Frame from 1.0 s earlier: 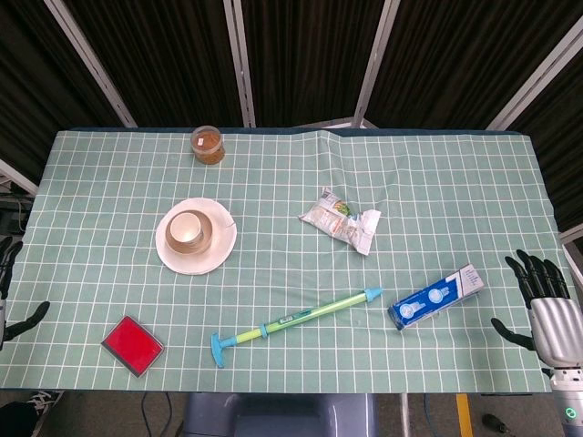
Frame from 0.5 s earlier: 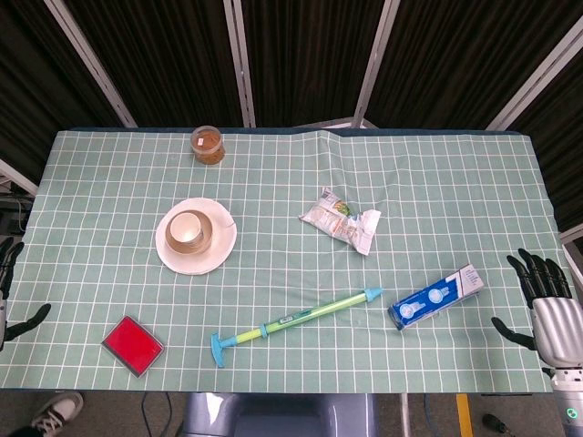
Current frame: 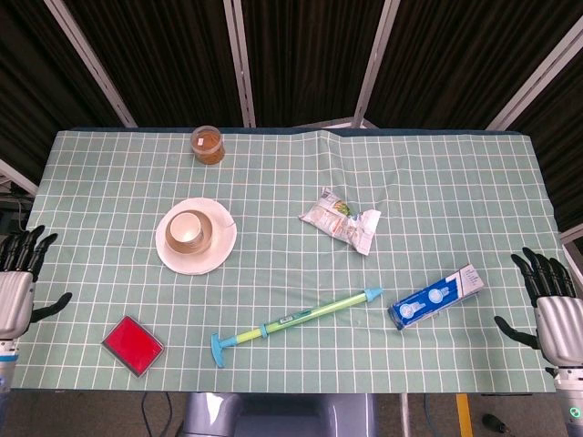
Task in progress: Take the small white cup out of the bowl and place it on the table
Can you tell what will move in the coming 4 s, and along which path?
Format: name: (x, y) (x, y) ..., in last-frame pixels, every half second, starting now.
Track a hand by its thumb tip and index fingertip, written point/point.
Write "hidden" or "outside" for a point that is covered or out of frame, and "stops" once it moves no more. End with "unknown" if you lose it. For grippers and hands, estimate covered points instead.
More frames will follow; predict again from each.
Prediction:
small white cup: (187, 229) (187, 229) (187, 229) (189, 228) (175, 238) (141, 272) (134, 288) (138, 287) (140, 288)
left robot hand: (70, 295)/(56, 235) (130, 252)/(133, 219) (173, 246)/(176, 225) (184, 242)/(186, 230) (165, 260)/(169, 249) (129, 294)/(133, 283) (122, 308)/(125, 298) (126, 305)/(136, 280) (113, 300)/(121, 256)
right robot hand: (496, 318)/(512, 255) (495, 316)/(513, 253) (504, 312)/(526, 249) (507, 310)/(529, 248) (506, 311)/(529, 247) (503, 313)/(525, 249) (502, 313)/(524, 249) (501, 313)/(524, 250) (499, 315)/(520, 251)

